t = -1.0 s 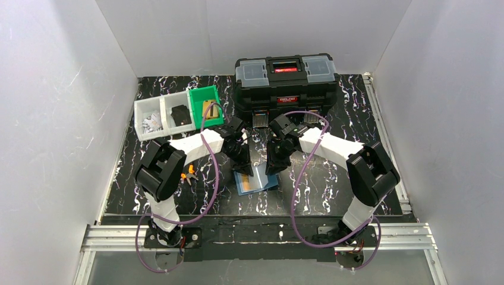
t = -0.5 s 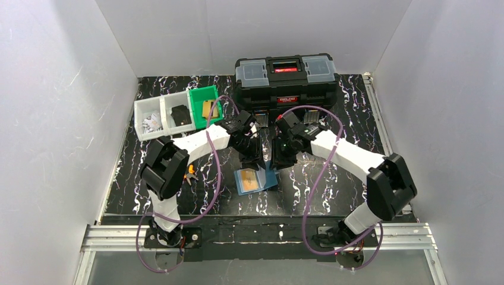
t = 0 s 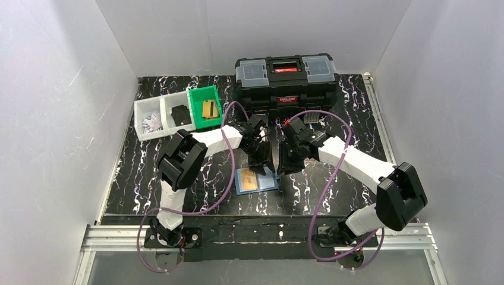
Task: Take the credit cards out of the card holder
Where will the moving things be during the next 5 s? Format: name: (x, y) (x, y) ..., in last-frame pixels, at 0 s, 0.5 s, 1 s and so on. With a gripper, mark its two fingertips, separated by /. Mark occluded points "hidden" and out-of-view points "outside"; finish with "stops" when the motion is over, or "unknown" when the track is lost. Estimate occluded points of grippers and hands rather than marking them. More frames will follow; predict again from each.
orange credit card: (249, 180) (249, 180) (249, 180) (251, 179) (252, 179) (254, 179) (254, 179) (254, 179) (254, 179) (261, 178) (267, 177)
robot's left gripper: (266, 174)/(275, 172) (263, 172)/(274, 170) (258, 167)/(268, 165) (238, 166)/(245, 164) (239, 171)/(241, 171) (241, 178)/(242, 178) stops
robot's right gripper: (278, 172)/(285, 173) (277, 171)/(283, 172) (273, 169)/(279, 170) (256, 169)/(262, 170) (253, 174)/(258, 175) (254, 179)/(259, 180) (256, 178)/(259, 180) (259, 176)/(262, 180) (258, 175)/(259, 176) (262, 175)/(262, 175) (269, 175)/(269, 175)

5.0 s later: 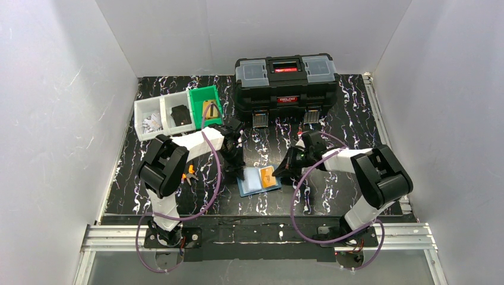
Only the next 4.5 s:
orange credit card: (268, 177) (269, 169) (264, 157) (261, 149) (261, 148) (261, 150) (247, 143) (224, 122) (216, 114) (210, 109)
robot's left gripper: (242, 178)/(243, 178) (234, 165)/(246, 163) (247, 157)/(259, 146) (258, 153)/(263, 142) (263, 143)/(263, 143) (261, 144)/(261, 143) (241, 134)/(242, 133) (218, 113)/(219, 112) (206, 98)/(207, 97) (198, 97)/(209, 93)
robot's right gripper: (273, 174)/(273, 174) (274, 165)/(274, 165) (269, 152)/(269, 152) (266, 144)/(266, 144) (266, 144)/(268, 149) (268, 142)/(277, 155) (280, 147)/(295, 158) (284, 151)/(301, 161) stops

